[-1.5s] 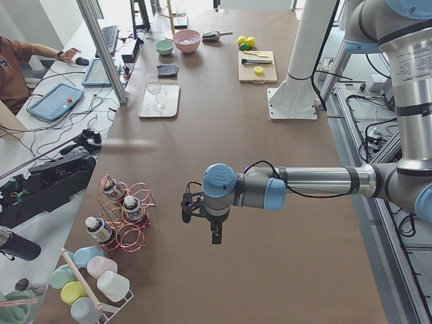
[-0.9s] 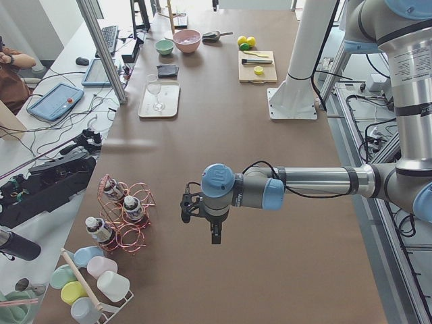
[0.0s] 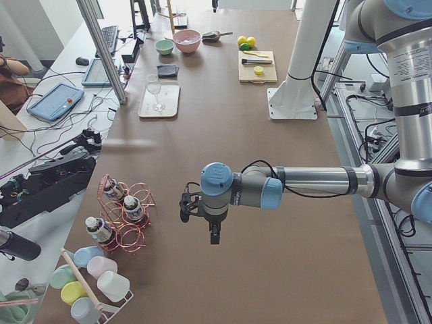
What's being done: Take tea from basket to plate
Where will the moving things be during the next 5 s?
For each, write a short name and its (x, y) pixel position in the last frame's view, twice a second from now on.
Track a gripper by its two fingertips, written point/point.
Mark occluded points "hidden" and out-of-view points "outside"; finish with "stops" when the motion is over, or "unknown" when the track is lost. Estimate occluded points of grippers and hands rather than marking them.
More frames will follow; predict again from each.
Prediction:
robot's left gripper: (214, 239)/(215, 215) (214, 239)/(214, 214) (213, 238)/(214, 214) (214, 239)/(214, 215) (213, 238)/(213, 214) (213, 239)/(213, 214) (201, 230)/(194, 207) (180, 220)/(163, 202) (152, 202)/(128, 189) (116, 190)/(89, 181) (105, 193)/(76, 186)
robot's right gripper: (216, 12)/(218, 7) (215, 13)/(217, 7) (215, 13)/(216, 7) (213, 17)/(213, 12) (207, 19)/(205, 14) (206, 29)/(200, 24) (207, 40)/(198, 37) (209, 46)/(198, 43) (208, 46)/(197, 44) (206, 47)/(193, 45) (203, 48)/(190, 45)

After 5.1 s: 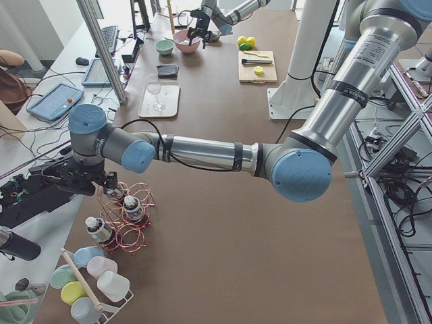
copper wire basket: (126, 216) (126, 216) (126, 216) (146, 187) (170, 153) (194, 119) (203, 103) (210, 88) stops
tea bottle with white cap: (115, 192) (115, 192) (115, 192) (136, 164) (161, 131) (185, 99) (195, 85) (203, 74) (205, 76) stops
tea bottle with white cap: (135, 211) (135, 211) (135, 211) (155, 182) (178, 148) (202, 115) (210, 98) (217, 84) (218, 87) stops
tea bottle with white cap: (101, 232) (101, 232) (101, 232) (124, 201) (151, 165) (178, 129) (190, 111) (199, 95) stops
robot's left gripper: (105, 193)/(76, 186) (110, 192)/(83, 186) (105, 194)/(95, 193) (103, 184)/(96, 183) (142, 147)/(135, 145) (184, 89)/(179, 88) (204, 63)/(200, 61) (209, 59)/(205, 58) stops
robot's right gripper: (203, 49)/(190, 46) (207, 51)/(194, 49) (211, 49)/(197, 48) (211, 48)/(197, 46) (212, 48)/(197, 46) (211, 47)/(197, 46) (211, 47)/(196, 45) (210, 47)/(196, 45) (210, 47)/(196, 45) (213, 52)/(199, 50) (217, 59)/(202, 58)

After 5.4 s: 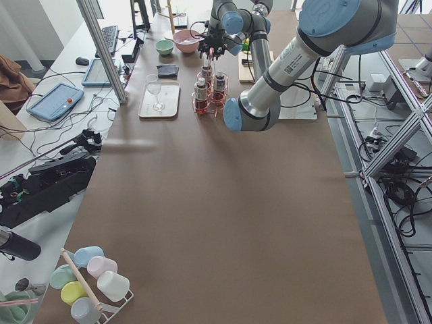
copper wire basket: (210, 92) (210, 92) (210, 92) (210, 92) (210, 92) (210, 92) (210, 92) (210, 92) (211, 91) (208, 97) (206, 103)
tea bottle with white cap: (207, 77) (207, 77) (207, 77) (207, 77) (207, 77) (206, 74) (203, 69) (201, 63) (195, 49) (184, 57) (174, 66)
tea bottle with white cap: (219, 88) (219, 88) (219, 88) (219, 88) (219, 88) (219, 88) (219, 88) (219, 88) (219, 88) (217, 93) (215, 98)
tea bottle with white cap: (200, 97) (200, 97) (200, 97) (200, 97) (200, 97) (200, 97) (200, 97) (201, 97) (201, 96) (198, 103) (196, 111)
robot's left gripper: (211, 61)/(207, 60) (211, 61)/(207, 60) (210, 60)/(206, 59) (210, 61)/(206, 60) (210, 61)/(206, 60) (210, 61)/(206, 60) (210, 61)/(206, 60) (210, 61)/(206, 60) (211, 60)/(207, 59) (207, 58)/(202, 56) (204, 67)/(199, 66)
robot's right gripper: (216, 60)/(201, 58) (214, 62)/(200, 58) (213, 64)/(199, 61) (211, 65)/(202, 63) (209, 65)/(203, 64) (209, 65)/(203, 64) (205, 60)/(200, 58) (203, 49)/(197, 47) (195, 31)/(190, 30) (182, 31)/(177, 29) (169, 48)/(164, 46)

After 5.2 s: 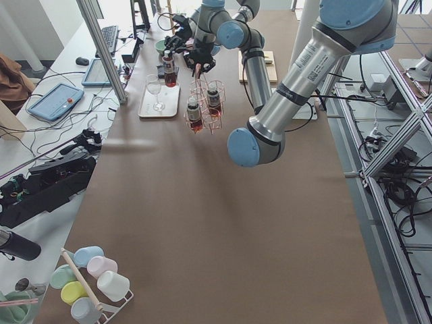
copper wire basket: (205, 105) (173, 144) (145, 171) (119, 192) (116, 197) (120, 197) stops
tea bottle with white cap: (169, 70) hidden hidden (161, 72) (162, 74) (164, 78) stops
tea bottle with white cap: (214, 100) (184, 138) (157, 165) (132, 186) (127, 191) stops
tea bottle with white cap: (194, 115) (161, 155) (131, 183) (103, 206) (99, 212) (101, 215) stops
robot's left gripper: (198, 78)/(193, 76) (169, 112)/(164, 110) (132, 152)/(125, 151) (101, 173)/(94, 172) (96, 175)/(89, 173) (105, 171)/(79, 165) (126, 172)/(102, 163) (161, 190)/(146, 172) (185, 206)/(179, 184) (201, 224)/(198, 202) (205, 230)/(202, 207)
robot's right gripper: (168, 55)/(164, 53) (163, 59)/(159, 56) (159, 58)/(156, 55) (158, 58)/(155, 55) (161, 62)/(158, 59) (163, 63)/(159, 61) (166, 66)/(160, 61) (171, 64)/(161, 58) (175, 58)/(164, 53) (184, 53)/(173, 52) (188, 44)/(183, 43)

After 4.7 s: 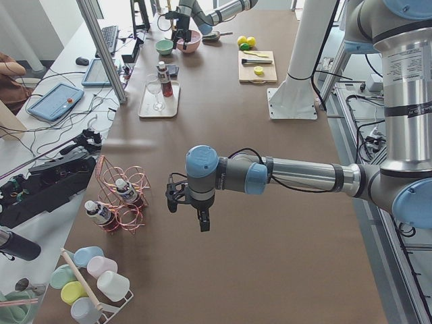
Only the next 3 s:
robot's left gripper: (203, 228)/(201, 205) (205, 230)/(202, 207) (204, 230)/(202, 206) (212, 240)/(209, 215) (216, 243)/(212, 217) (228, 252)/(221, 226) (224, 253)/(219, 226)
robot's right gripper: (184, 50)/(175, 49) (195, 43)/(192, 40) (218, 34)/(215, 28) (224, 21)/(224, 15) (225, 15)/(225, 8) stops

